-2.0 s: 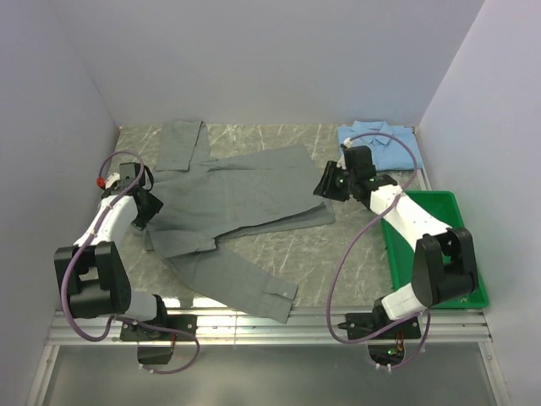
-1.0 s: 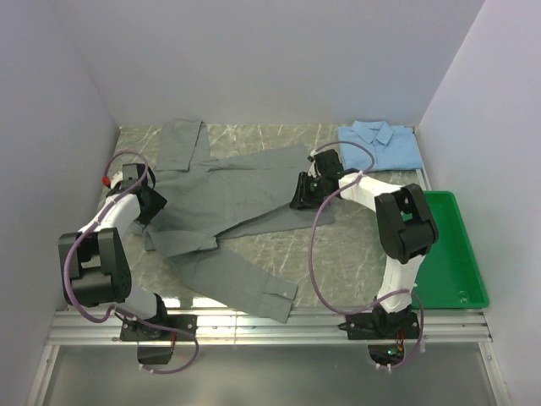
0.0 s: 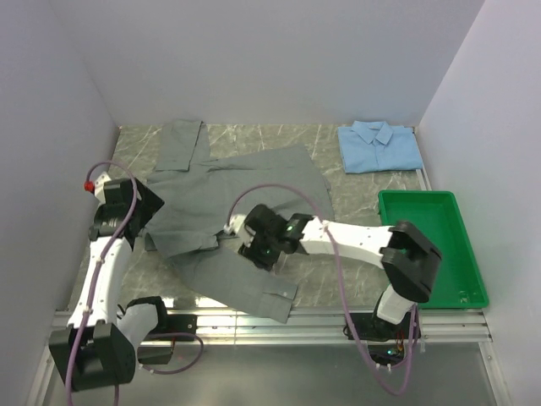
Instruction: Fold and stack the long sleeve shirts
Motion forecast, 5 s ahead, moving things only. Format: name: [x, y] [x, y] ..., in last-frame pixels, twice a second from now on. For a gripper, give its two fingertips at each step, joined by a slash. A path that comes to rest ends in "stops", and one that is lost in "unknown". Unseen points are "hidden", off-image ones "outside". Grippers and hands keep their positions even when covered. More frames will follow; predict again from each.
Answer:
grey long sleeve shirt: [230, 213] [230, 212] [230, 206] [230, 206] [230, 206] [230, 206] [230, 204] [229, 200] [228, 195] stops
robot's left gripper: [135, 224]/[157, 202] [136, 227]/[158, 206] [137, 228]/[158, 207] [136, 229]/[157, 207] [136, 229]/[157, 207] [136, 229]/[157, 207] [138, 229]/[159, 207] [140, 229]/[161, 208] [150, 229]/[169, 208] [158, 249]/[174, 224] [168, 268]/[181, 242]
robot's right gripper: [258, 267]/[263, 256] [252, 280]/[254, 269] [253, 252]/[258, 242] [264, 265]/[270, 247] [272, 271]/[277, 254] [273, 263]/[273, 263] [269, 240]/[269, 240] [247, 167]/[247, 167] [232, 143]/[232, 143] [228, 145]/[228, 145] [226, 150]/[226, 150]

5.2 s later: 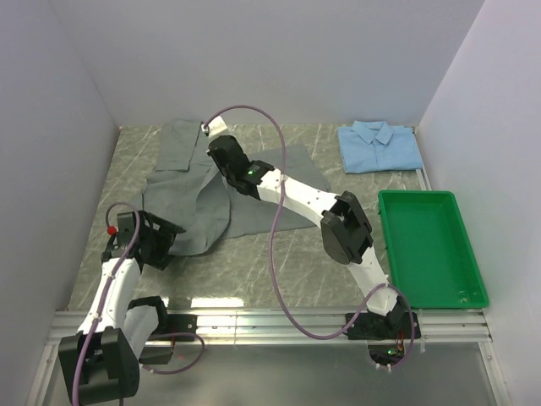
robot's left gripper: [173, 255]/[183, 230] [173, 244]/[180, 220] [166, 238]/[170, 213] [161, 237]/[163, 211] [161, 250]/[164, 225] [159, 251]/[162, 226] [159, 251]/[161, 226] [159, 253]/[162, 227] [151, 249]/[157, 222] [164, 247]/[170, 220] [168, 240]/[170, 215]
robot's right gripper: [228, 156]/[228, 156] [233, 156]/[233, 156] [241, 157]/[241, 157] [247, 165]/[247, 165] [243, 158]/[243, 158] [235, 144]/[235, 144] [257, 170]/[267, 164] [260, 194]/[273, 188] [287, 209]/[299, 209] [280, 206]/[289, 208] [280, 212]/[288, 214]

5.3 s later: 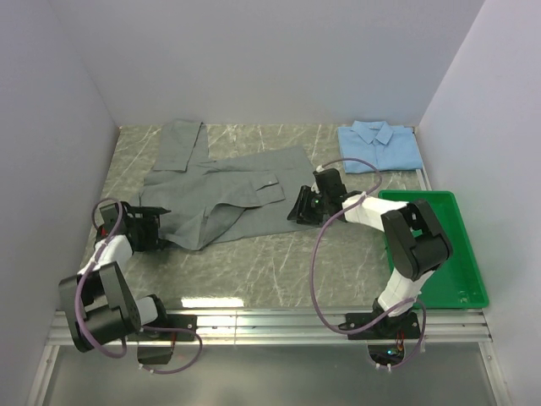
robot's left gripper: [170, 237]/[169, 212] [165, 229]/[162, 205] [160, 232]/[155, 208] [153, 251]/[149, 225] [154, 212]/[171, 190] [202, 210]/[219, 208] [212, 214]/[212, 214] [203, 185]/[203, 185] [199, 170]/[200, 171] [189, 180]/[205, 184] [175, 192]/[203, 191]
robot's right gripper: [288, 218]/[296, 221] [290, 219]/[298, 223] [292, 218]/[299, 222] [294, 218]/[302, 222] [294, 219]/[304, 222] [295, 220]/[305, 222] [295, 220]/[305, 222] [295, 220]/[305, 222] [295, 220]/[305, 222] [285, 199]/[295, 202] [270, 189]/[279, 195]

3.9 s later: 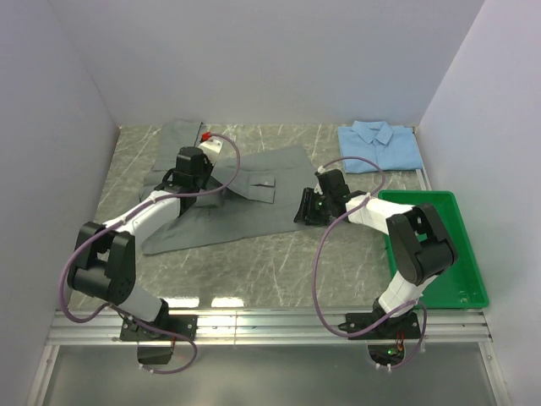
robot's left gripper: [199, 171]/[199, 171] [194, 179]/[203, 181] [176, 188]/[204, 188] [179, 215]/[204, 206] [168, 238]/[184, 220] [166, 245]/[176, 225] [166, 244]/[172, 222] [168, 245]/[175, 222] [172, 227]/[179, 215] [180, 222]/[185, 212] [181, 220]/[186, 211]
robot's right gripper: [295, 220]/[305, 222] [287, 205]/[297, 207] [270, 188]/[279, 194] [267, 191]/[275, 196] [263, 192]/[267, 195] [265, 189]/[265, 189] [265, 159]/[265, 159] [265, 157]/[265, 157] [256, 142]/[256, 142] [248, 139]/[248, 139] [244, 135]/[244, 135]

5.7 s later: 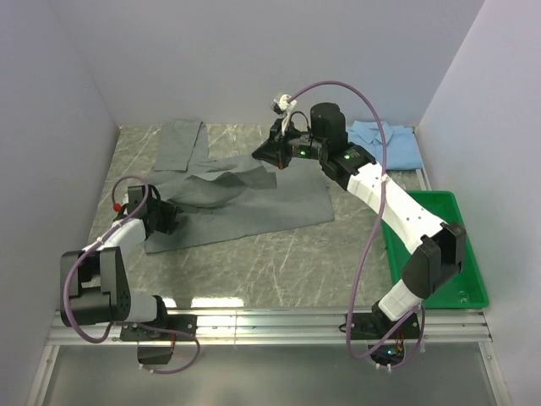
robot's left gripper: [178, 222]/[181, 211] [173, 223]/[176, 212] [164, 226]/[164, 215] [164, 227]/[163, 215] [164, 231]/[161, 220] [163, 229]/[160, 218] [160, 229]/[156, 209] [146, 231]/[152, 205] [148, 232]/[163, 209] stops
robot's right gripper: [252, 154]/[252, 154] [243, 153]/[243, 153] [280, 208]/[280, 208] [291, 202]/[291, 202] [279, 159]/[279, 159] [304, 199]/[304, 199] [296, 222]/[307, 216] [303, 207]/[314, 210] [299, 210]/[309, 216] [296, 208]/[303, 212] [298, 207]/[298, 207]

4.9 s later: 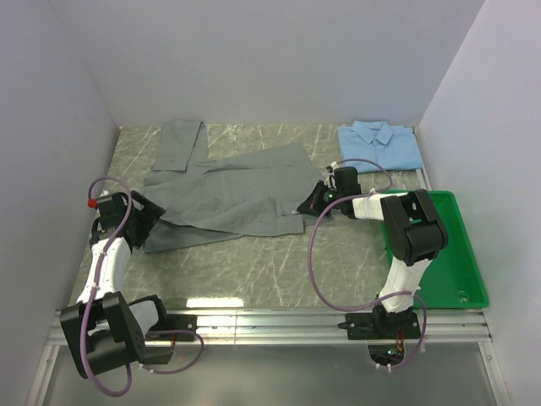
robot's left gripper: [148, 233]/[164, 211] [148, 233]/[163, 211] [149, 230]/[164, 210] [187, 190]/[208, 185] [202, 191]/[218, 193] [210, 198]/[216, 198] [210, 190]/[210, 190] [207, 186]/[209, 186] [189, 174]/[211, 171] [153, 201]/[172, 186] [153, 211]/[170, 195]
robot's right gripper: [298, 209]/[298, 209] [296, 180]/[296, 180] [301, 183]/[301, 183] [304, 187]/[304, 187] [304, 186]/[304, 186] [304, 185]/[304, 185] [306, 186]/[306, 186] [312, 181]/[312, 181] [311, 172]/[319, 175] [305, 184]/[313, 188] [302, 187]/[308, 191]

